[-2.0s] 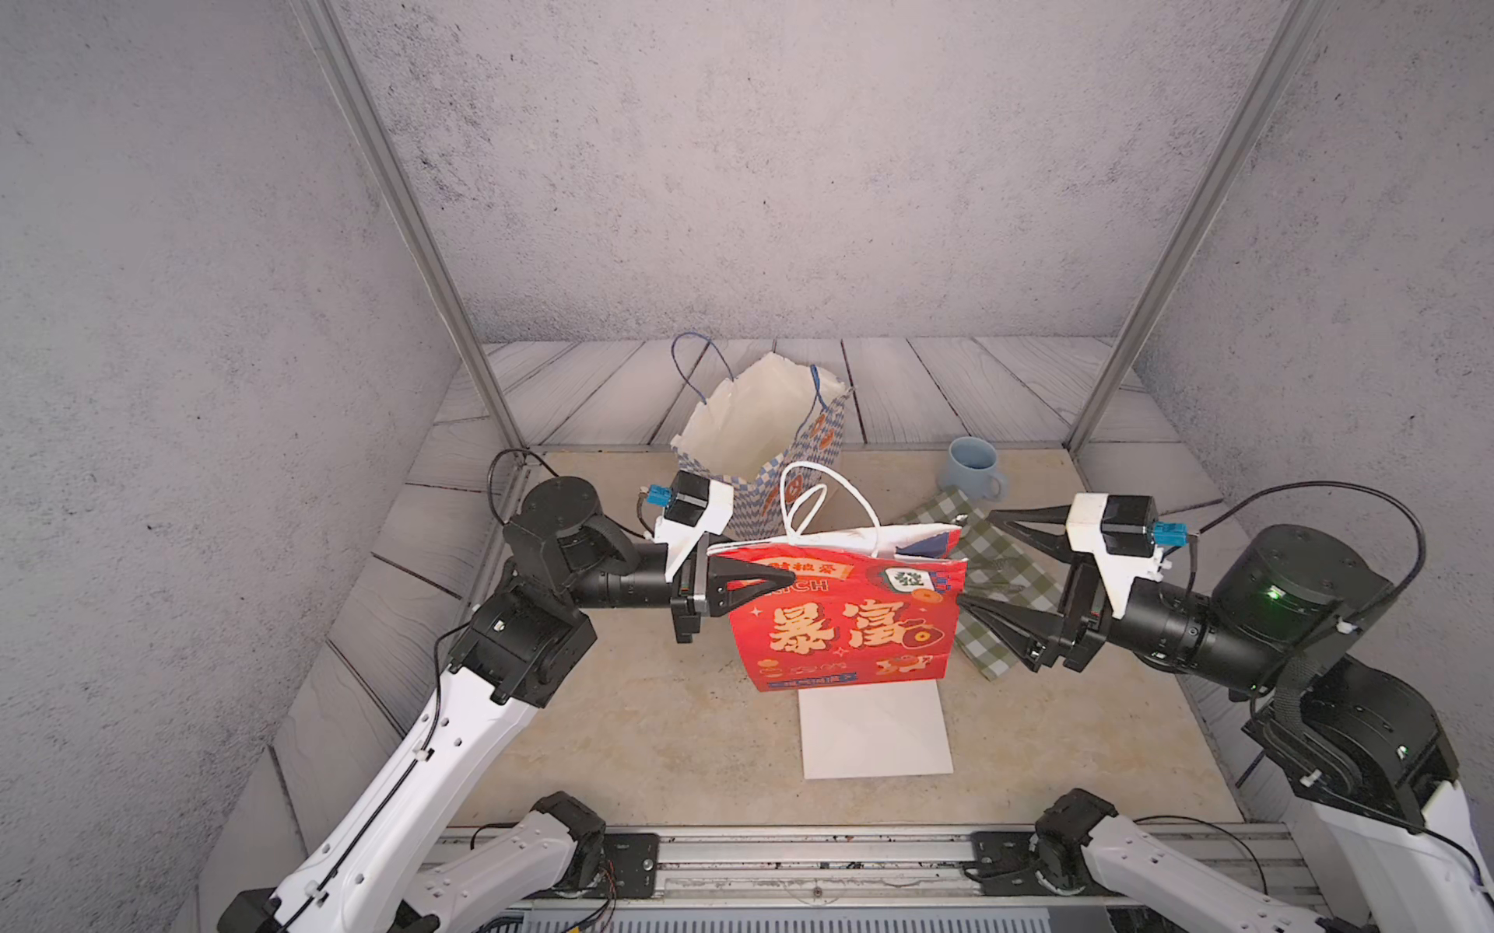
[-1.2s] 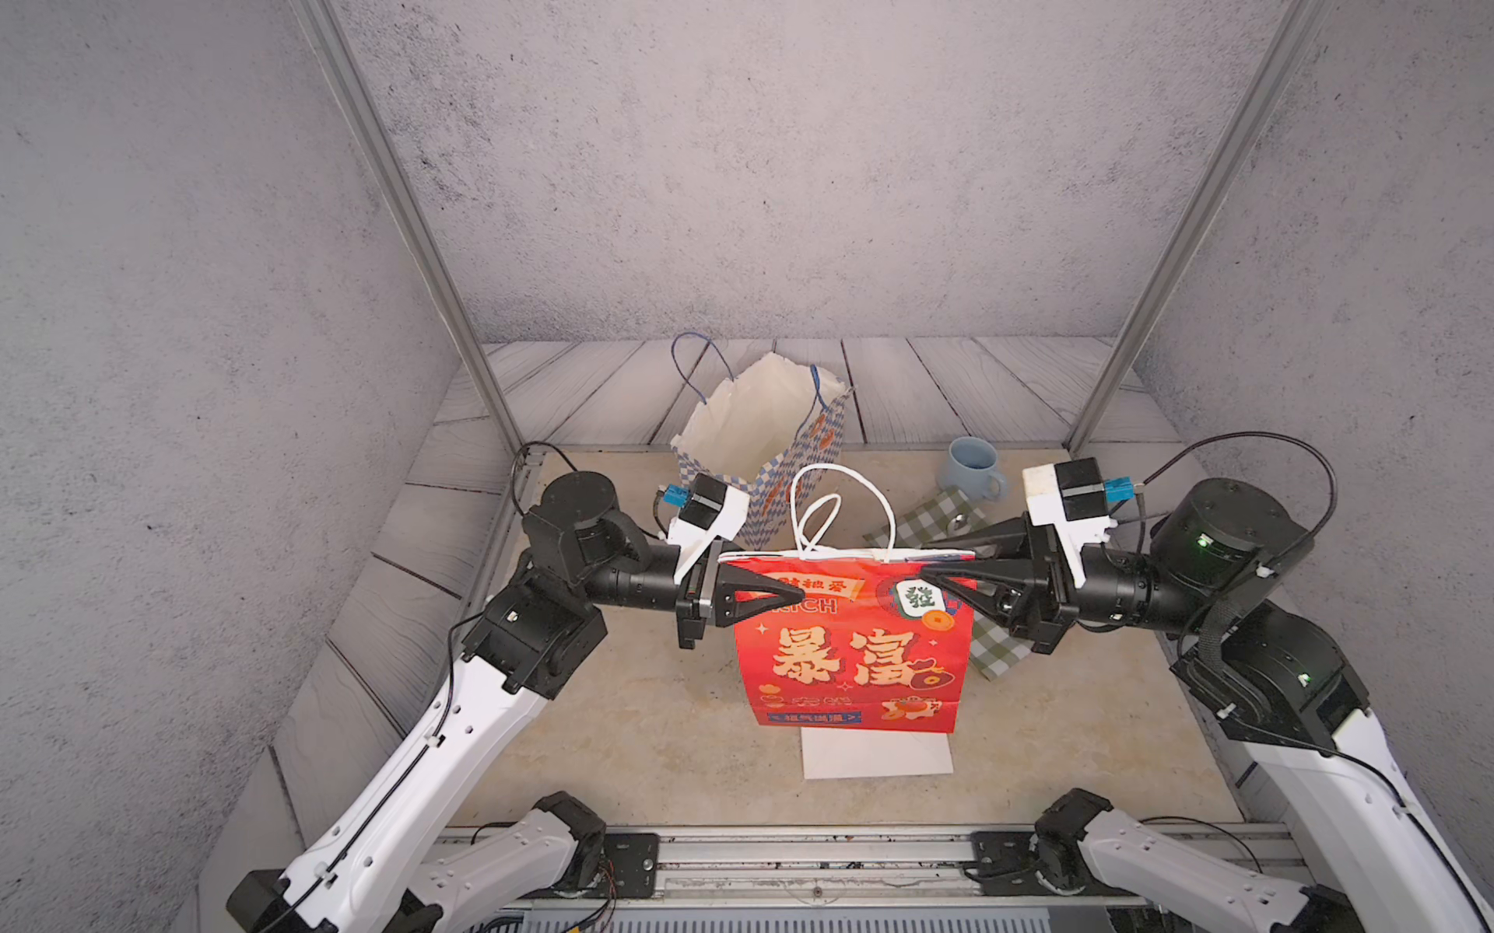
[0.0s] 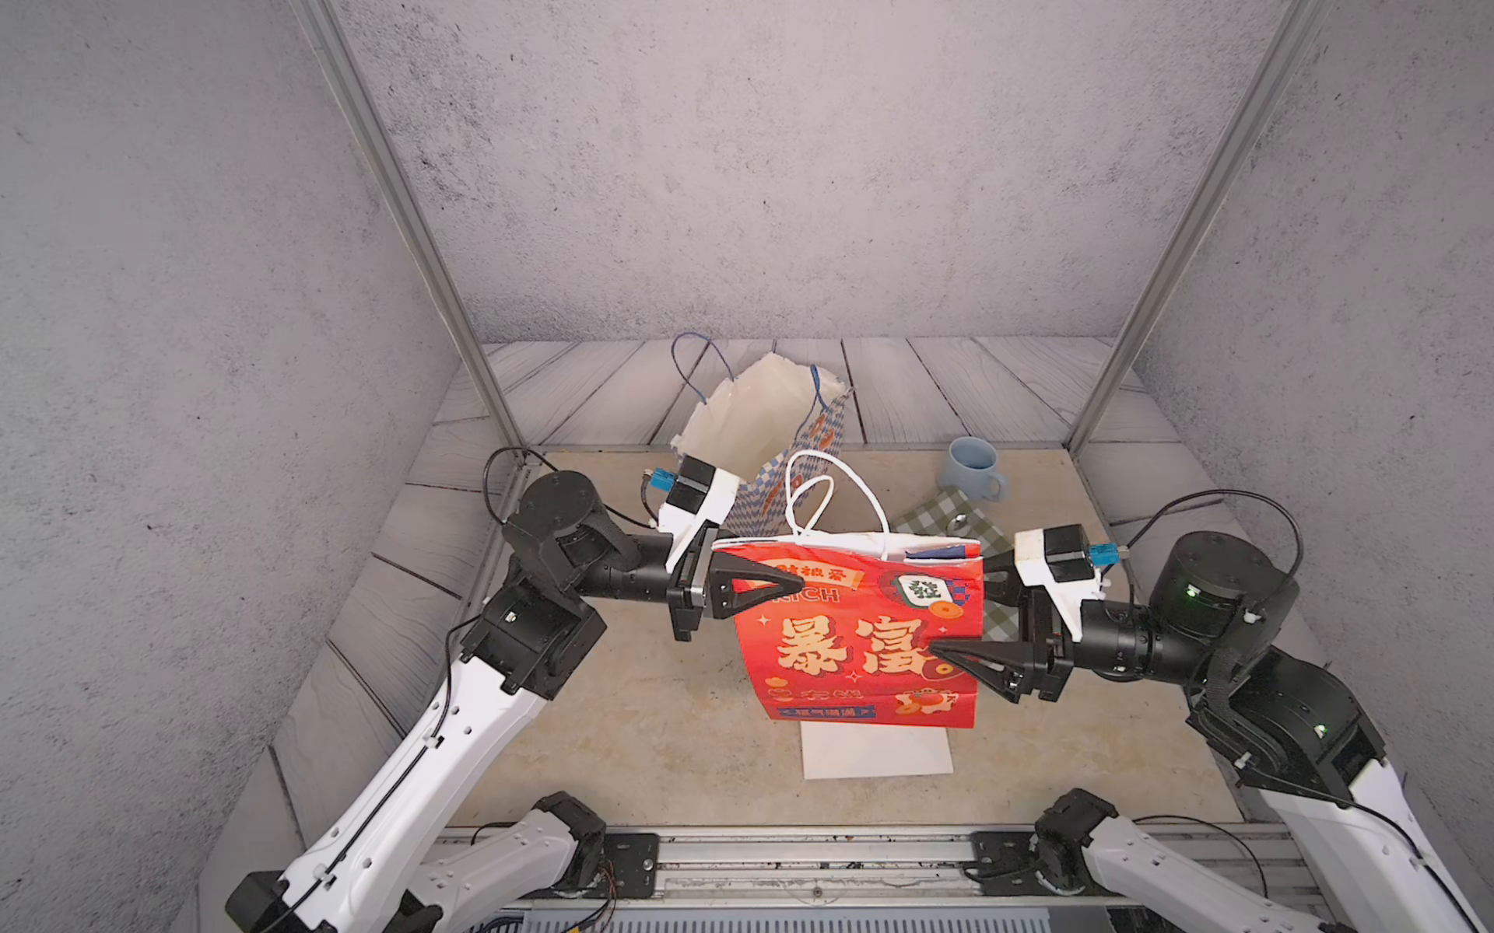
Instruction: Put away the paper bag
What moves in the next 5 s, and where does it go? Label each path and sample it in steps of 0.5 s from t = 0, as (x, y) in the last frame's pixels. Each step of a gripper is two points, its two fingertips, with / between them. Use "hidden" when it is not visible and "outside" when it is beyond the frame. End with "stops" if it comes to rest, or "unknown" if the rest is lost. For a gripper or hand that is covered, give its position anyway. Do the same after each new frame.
red paper gift bag: (857, 625) (857, 625) (857, 623) (855, 619) (855, 621) (857, 625) (854, 620) (852, 611) (855, 600) (859, 592) (856, 587)
robot's right gripper: (930, 642)/(936, 577) (930, 635)/(933, 605) (932, 657)/(940, 593) (929, 647)/(937, 587) (937, 590)/(939, 566) (933, 580)/(936, 558) (928, 576)/(934, 534) (916, 537)/(916, 535) (929, 516)/(929, 514) (932, 500)/(933, 498) (929, 490)/(930, 488)

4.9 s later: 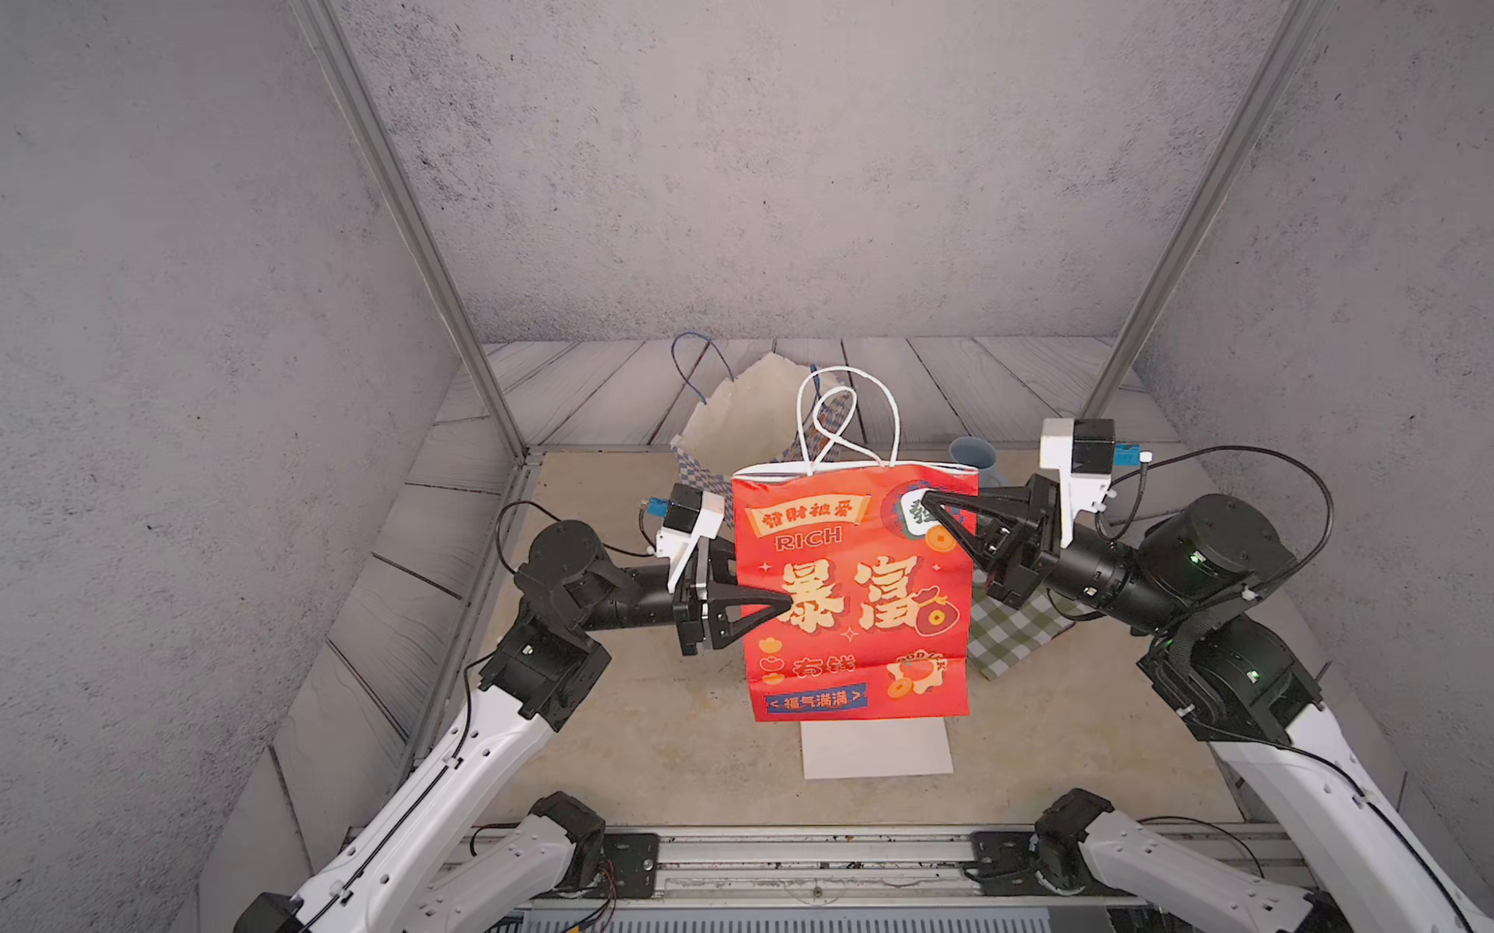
robot's left gripper: (787, 571)/(790, 602) (785, 569)/(789, 611) (787, 586)/(789, 601) (771, 565)/(782, 613) (781, 590)/(785, 615) (776, 579)/(784, 618) (770, 540)/(783, 588) (762, 521)/(777, 573) (757, 500)/(766, 590) (779, 517)/(785, 596) (786, 553)/(786, 559)
robot's right gripper: (928, 492)/(929, 490) (924, 484)/(925, 482) (923, 481)/(923, 480) (941, 484)/(941, 482) (935, 491)/(936, 490) (932, 489)/(933, 487) (914, 516)/(914, 514) (933, 532)/(933, 530) (957, 571)/(957, 569) (928, 532)/(928, 530) (933, 492)/(934, 489)

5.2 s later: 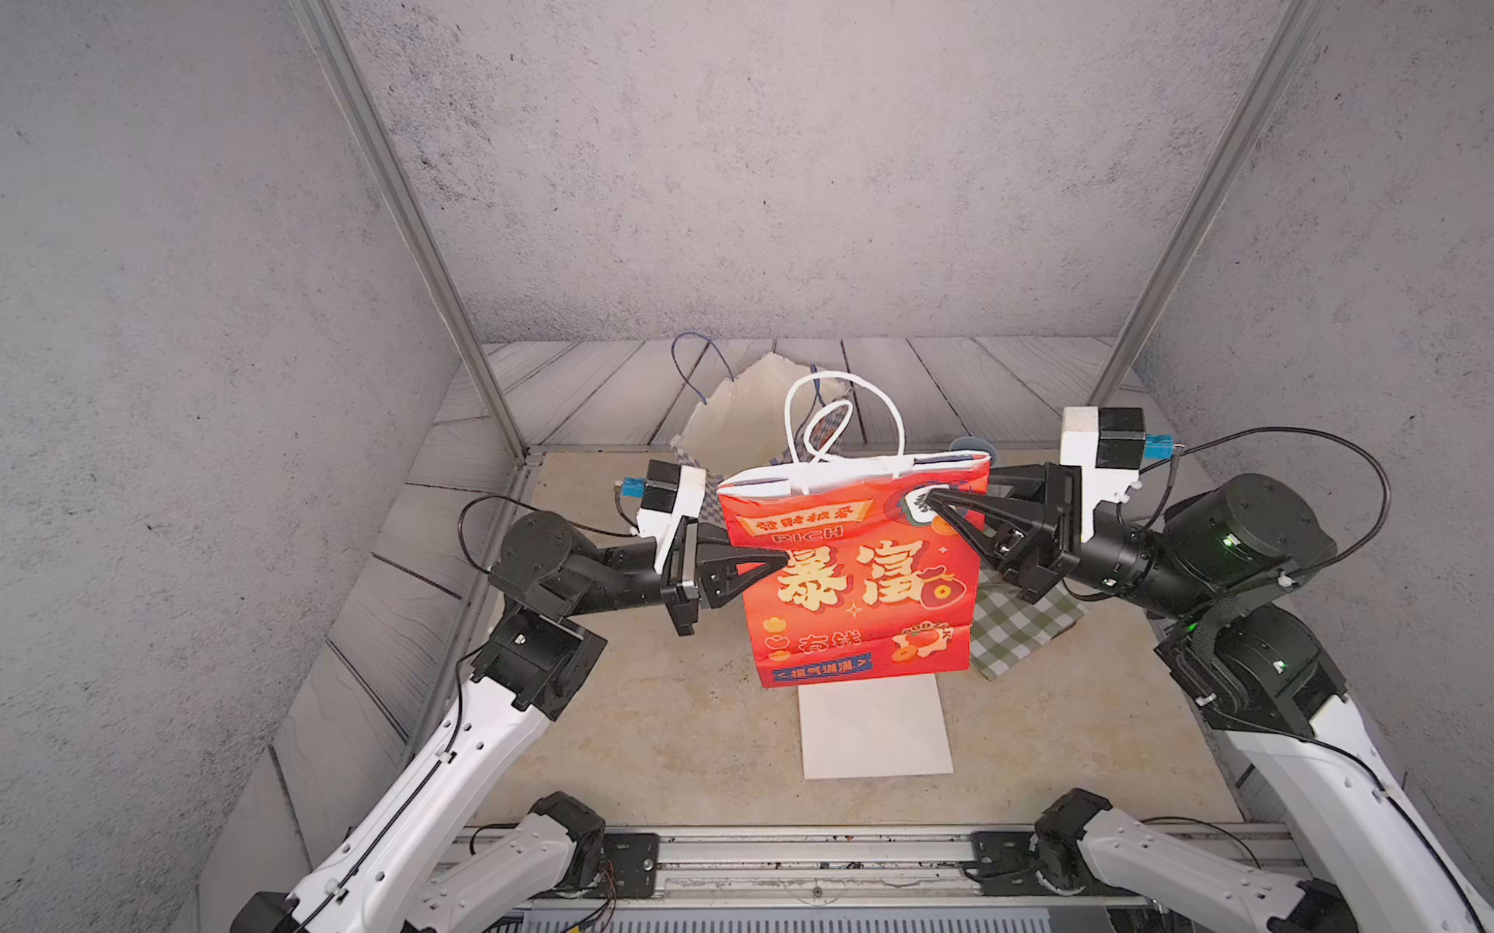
red paper gift bag: (859, 567) (780, 469) (750, 462) (741, 463) (753, 473) (752, 477) (755, 484) (759, 480) (776, 479) (800, 485) (831, 496)
robot's left gripper: (784, 552)/(785, 555) (731, 473)/(732, 473) (688, 470)/(689, 469) (700, 462)/(702, 460) (712, 469)/(713, 468) (715, 473)/(716, 472) (713, 475)/(713, 473) (712, 476)/(713, 474) (737, 472)/(738, 471) (752, 473)/(753, 472) (771, 487)/(772, 487)
robot's right gripper: (932, 491)/(936, 474) (975, 500)/(1027, 458) (901, 564)/(932, 529) (808, 635)/(810, 570) (786, 608)/(785, 559) (781, 614)/(779, 564) (762, 618)/(759, 569) (784, 627)/(786, 562) (803, 628)/(804, 568) (847, 624)/(863, 553) (934, 572)/(983, 508)

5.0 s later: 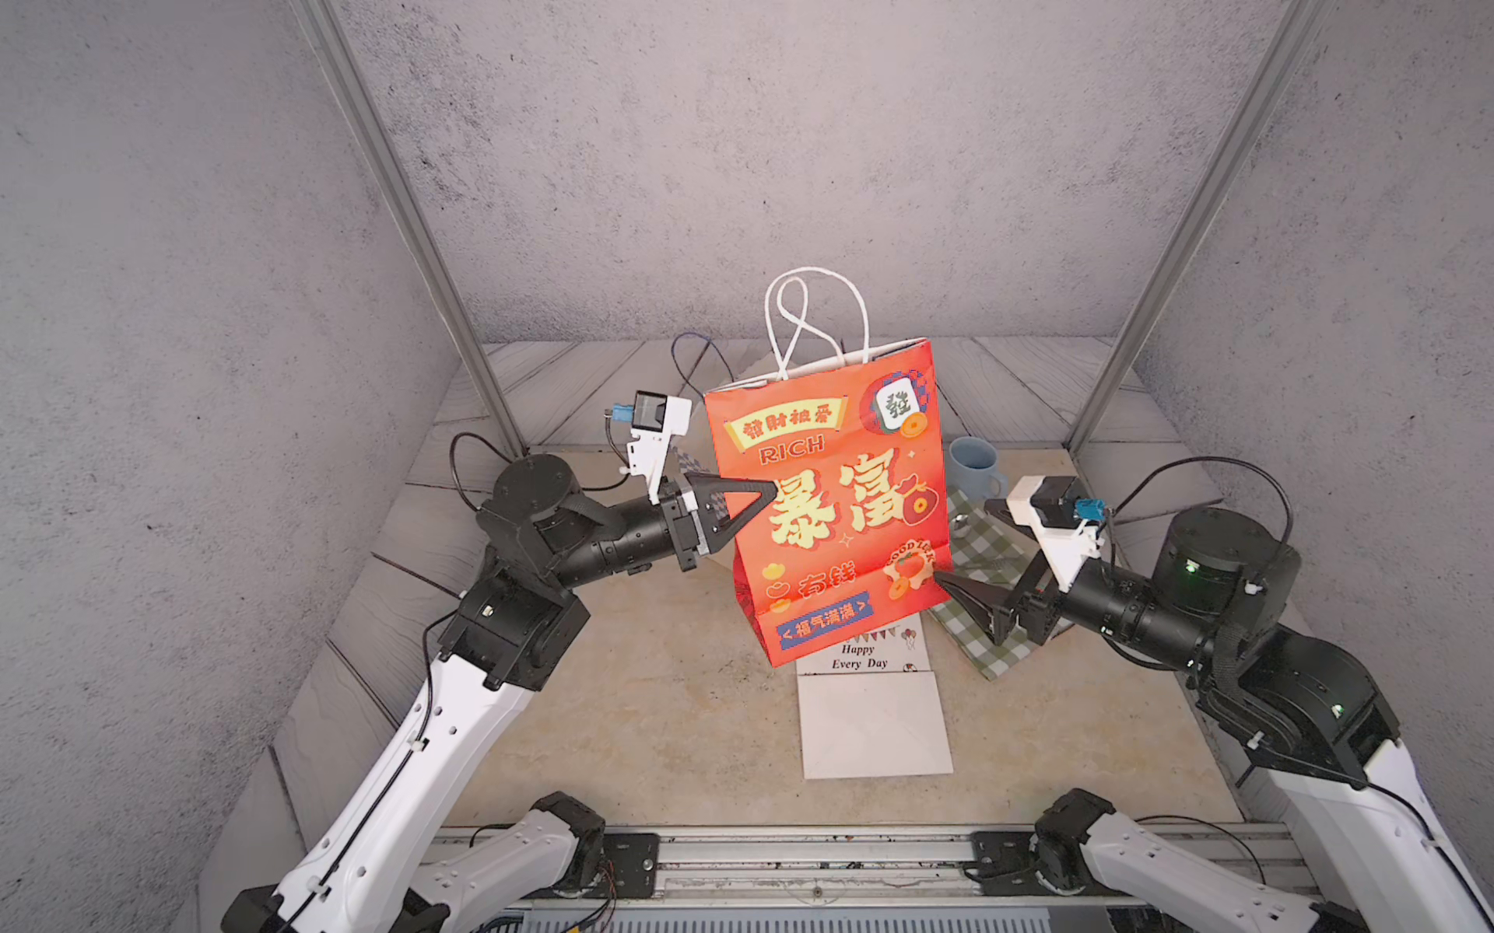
red paper gift bag: (833, 497) (860, 527) (877, 548) (878, 549) (882, 532) (899, 497) (895, 470) (879, 469) (869, 488) (859, 487) (838, 469)
robot's left gripper: (773, 488)/(774, 488) (786, 517)/(786, 518) (785, 521)/(785, 522) (794, 524)/(794, 526) (794, 519)/(796, 534) (740, 498)/(753, 540) (732, 541)/(751, 605) (753, 522)/(776, 590) (777, 529)/(780, 578) (780, 553)/(780, 556) (765, 550)/(765, 553)
robot's right gripper: (932, 572)/(981, 508) (923, 580)/(954, 506) (941, 627)/(934, 542) (931, 615)/(929, 578) (916, 591)/(916, 585) (919, 573)/(919, 572) (936, 534)/(936, 532) (915, 547)/(915, 545) (915, 566)/(915, 564) (908, 553)/(907, 540) (1004, 546)/(1056, 496)

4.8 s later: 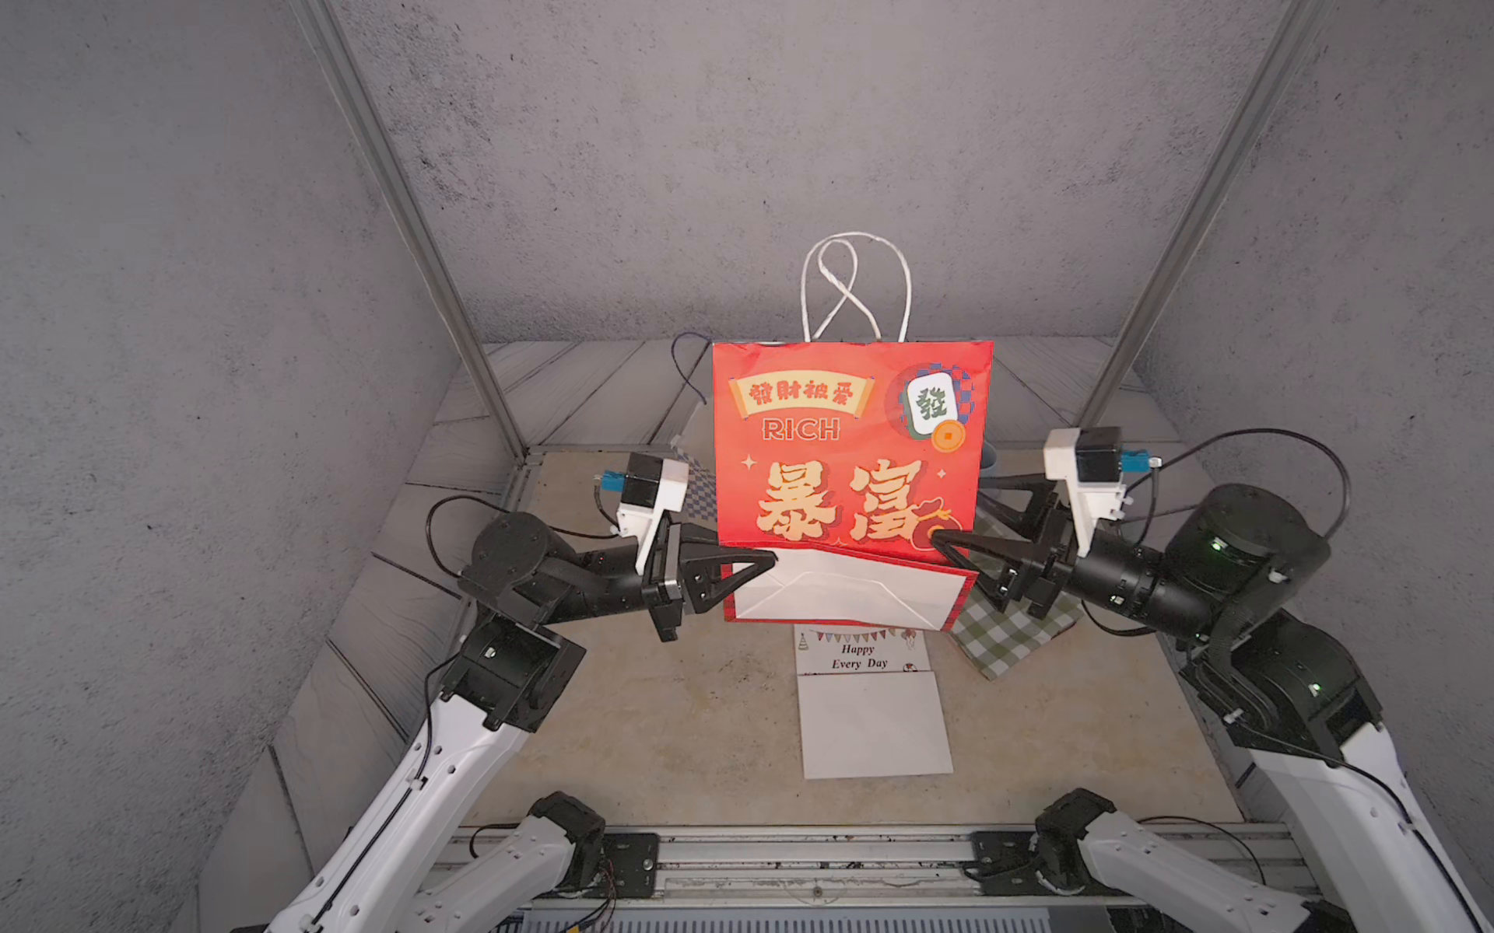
red paper gift bag: (850, 483) (842, 473) (842, 483) (838, 494) (829, 516) (825, 537) (829, 546) (835, 557) (839, 568) (857, 539) (880, 492)
robot's left gripper: (772, 553)/(773, 556) (767, 554)/(767, 557) (773, 553)/(773, 555) (761, 511)/(771, 555) (777, 527)/(777, 529) (772, 511)/(772, 512) (774, 490)/(776, 494) (764, 467)/(771, 480) (752, 459)/(761, 476) (750, 446)/(772, 482) (759, 489)/(772, 539)
robot's right gripper: (935, 535)/(961, 487) (940, 581)/(969, 516) (912, 537)/(913, 532) (907, 541)/(907, 539) (893, 568)/(893, 567) (889, 590)/(889, 588) (895, 596)/(894, 594) (902, 604)/(901, 603) (906, 614)/(906, 613) (908, 606)/(908, 605) (933, 545)/(934, 544)

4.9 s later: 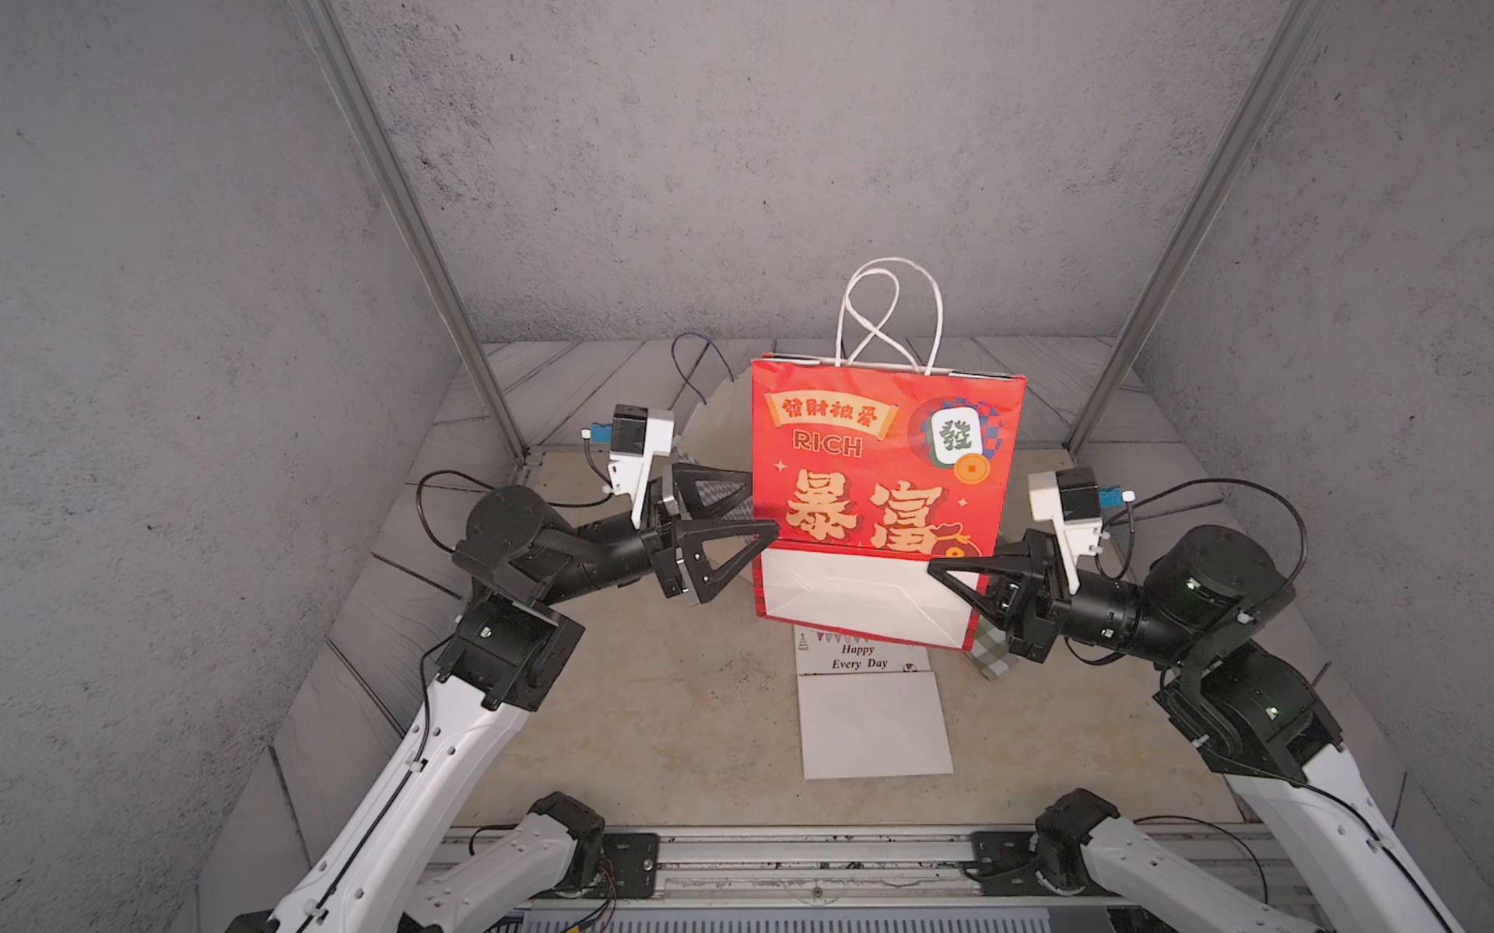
red paper gift bag: (880, 497) (882, 471) (881, 460) (878, 473) (881, 493) (881, 502) (882, 504) (880, 504) (880, 503) (878, 496) (871, 483)
robot's left gripper: (758, 479)/(774, 525) (776, 496)/(784, 542) (786, 517)/(785, 528) (795, 534)/(795, 536) (794, 545)/(794, 547) (794, 550)/(794, 552) (793, 554)/(793, 556) (792, 554)/(792, 556) (793, 555)/(793, 557) (792, 556)/(792, 558) (791, 541)/(791, 543)
robot's right gripper: (928, 560)/(929, 558) (937, 526)/(937, 524) (931, 529)/(931, 527) (927, 531)/(926, 510) (945, 493)/(945, 492) (963, 481)/(964, 469) (985, 456)/(989, 434) (1000, 417)/(1003, 404) (1010, 406)/(1011, 403) (966, 472)/(978, 433) (954, 547)/(952, 507)

